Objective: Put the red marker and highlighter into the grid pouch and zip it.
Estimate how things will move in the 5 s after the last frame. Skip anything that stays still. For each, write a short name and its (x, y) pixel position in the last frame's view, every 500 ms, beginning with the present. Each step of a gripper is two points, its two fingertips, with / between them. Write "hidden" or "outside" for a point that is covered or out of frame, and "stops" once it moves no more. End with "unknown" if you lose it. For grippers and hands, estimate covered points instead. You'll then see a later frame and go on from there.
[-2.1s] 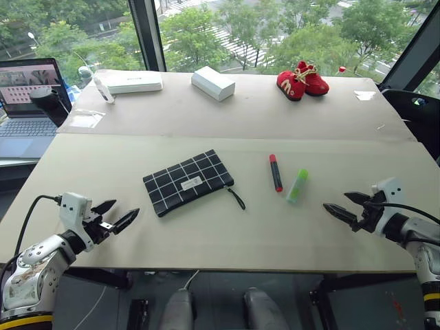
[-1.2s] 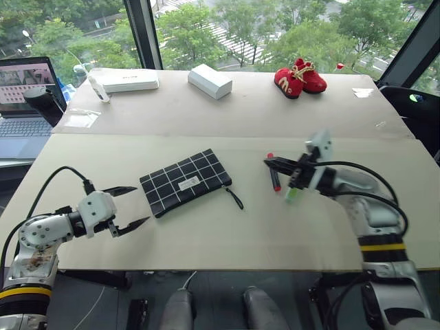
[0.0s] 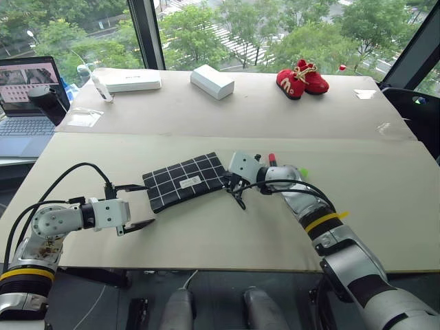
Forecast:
black grid pouch: (188, 181) (189, 181) (191, 175) (193, 170) (194, 164) (194, 159) (200, 156) (203, 156) (205, 156) (206, 157) (211, 158)
left gripper: (149, 188)/(155, 219) (168, 179)/(171, 208) (171, 179)/(174, 200) (175, 181)/(177, 191) (178, 181)/(178, 184) (179, 176)/(179, 179) (184, 172)/(184, 175) (186, 171)/(186, 174) (187, 171)/(187, 173) (187, 170)/(187, 173) (192, 170)/(192, 173)
right gripper: (223, 176)/(223, 184) (223, 176)/(223, 184) (233, 169)/(229, 178) (244, 161)/(237, 170) (251, 155)/(240, 164) (243, 163)/(231, 170) (239, 167)/(228, 173) (235, 167)/(227, 173) (239, 172)/(231, 178) (243, 176)/(236, 183) (276, 175)/(266, 181)

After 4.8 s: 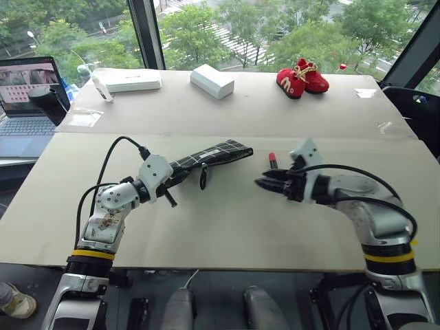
black grid pouch: (209, 157) (214, 158) (214, 158) (213, 157) (213, 157) (216, 156) (217, 157) stops
red and black marker: (276, 173) (276, 173) (276, 173) (252, 170) (226, 167) (229, 167) (232, 167) stops
green highlighter: hidden (297, 186) (297, 186) (285, 182) (283, 177) (270, 138) (258, 166) (260, 168) (259, 167) (248, 163) hidden
left gripper: (190, 170)/(190, 173) (195, 170)/(195, 173) (195, 170)/(195, 173) (195, 170)/(195, 173) (194, 171)/(194, 173) (195, 168)/(195, 171) (195, 168)/(195, 171) (196, 169)/(196, 172) (197, 173)/(197, 175) (200, 174)/(200, 177) (202, 174)/(202, 177)
right gripper: (262, 173)/(254, 181) (297, 177)/(284, 180) (304, 180)/(289, 183) (292, 186)/(280, 189) (287, 185)/(278, 186) (282, 142)/(272, 151) (268, 162)/(263, 175) (269, 163)/(264, 175) (268, 162)/(263, 175) (255, 158)/(252, 170) (226, 160)/(224, 171)

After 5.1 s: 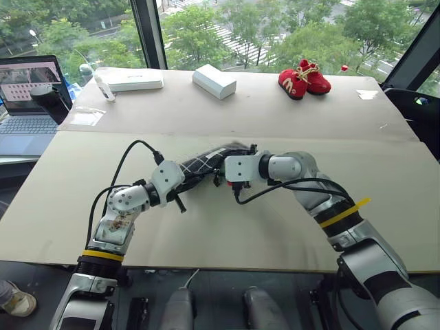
black grid pouch: (217, 160) (214, 157) (205, 153) (205, 150) (208, 149) (211, 151) (219, 155) (218, 156) (222, 157) stops
red and black marker: (233, 168) (235, 168) (232, 167) (230, 166) (228, 164) (288, 151) (276, 146) (271, 153) (253, 154) hidden hidden
left gripper: (202, 175)/(202, 177) (197, 168)/(197, 171) (186, 163)/(187, 166) (187, 162)/(188, 165) (189, 160)/(190, 163) (191, 159)/(192, 162) (196, 162)/(197, 165) (197, 164)/(198, 166) (201, 165)/(203, 168) stops
right gripper: (220, 161)/(218, 171) (258, 126)/(245, 148) (244, 163)/(227, 166) (236, 168)/(224, 171) (232, 166)/(226, 169) (291, 152)/(284, 156) (289, 147)/(284, 155) (285, 149)/(280, 159) (265, 148)/(263, 158) (241, 135)/(235, 159) (253, 129)/(244, 153)

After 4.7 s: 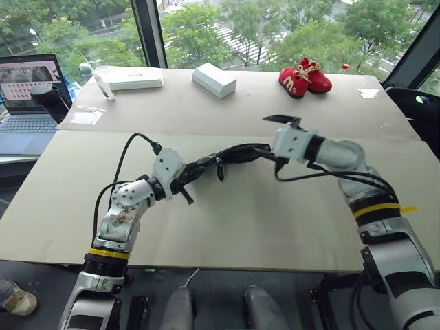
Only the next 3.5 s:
black grid pouch: (225, 158) (226, 159) (227, 159) (228, 159) (228, 160) (233, 165) (236, 175) (233, 179)
left gripper: (204, 166)/(206, 168) (205, 166)/(206, 169) (205, 166)/(207, 169) (206, 167)/(207, 170) (206, 168)/(207, 171) (212, 172)/(213, 175) (208, 170)/(215, 179) (189, 157)/(204, 173)
right gripper: (263, 118)/(253, 148) (246, 136)/(239, 156) (229, 155)/(224, 164) (242, 162)/(238, 165) (274, 159)/(269, 164) (288, 168)/(279, 177) (318, 181)/(306, 193) (325, 190)/(314, 200)

